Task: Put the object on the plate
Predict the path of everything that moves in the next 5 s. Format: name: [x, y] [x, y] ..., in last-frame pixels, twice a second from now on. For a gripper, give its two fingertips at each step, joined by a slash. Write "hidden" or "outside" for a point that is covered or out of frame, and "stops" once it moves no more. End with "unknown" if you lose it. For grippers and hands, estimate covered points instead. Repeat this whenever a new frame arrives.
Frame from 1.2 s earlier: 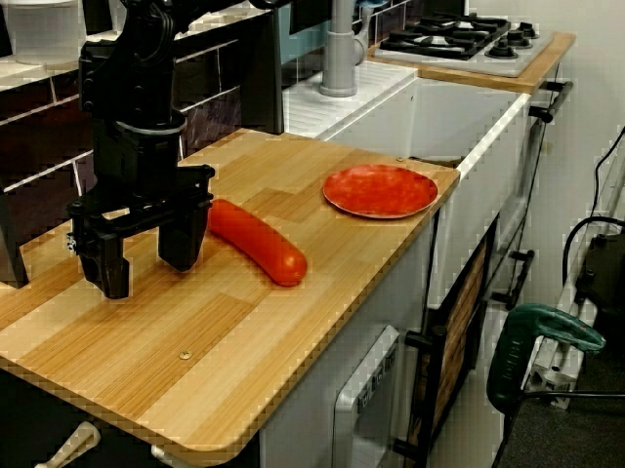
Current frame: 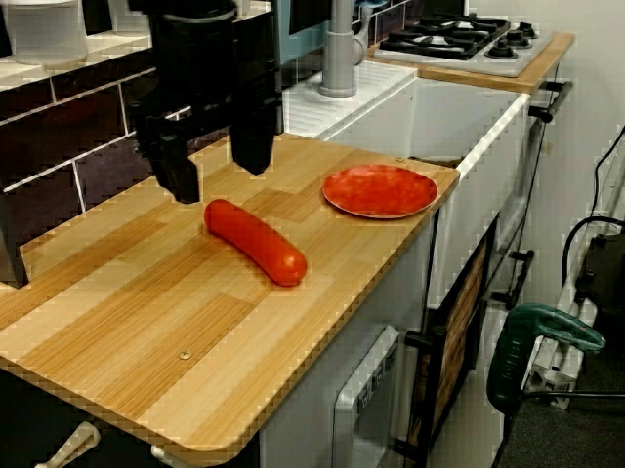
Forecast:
red toy sausage: [257, 241] [257, 241] [257, 241] [257, 241] [265, 237] [282, 193] [310, 153] [349, 159] [387, 165] [398, 174] [390, 184]
black robot gripper: [186, 199]/[253, 171] [203, 221]/[263, 195] [220, 243]/[272, 220] [237, 265]/[282, 245] [248, 265]/[291, 244] [265, 222]/[310, 201] [293, 181]/[340, 164] [332, 181]/[376, 168] [371, 182]/[413, 172] [383, 190]/[424, 182] [376, 202]/[417, 197]

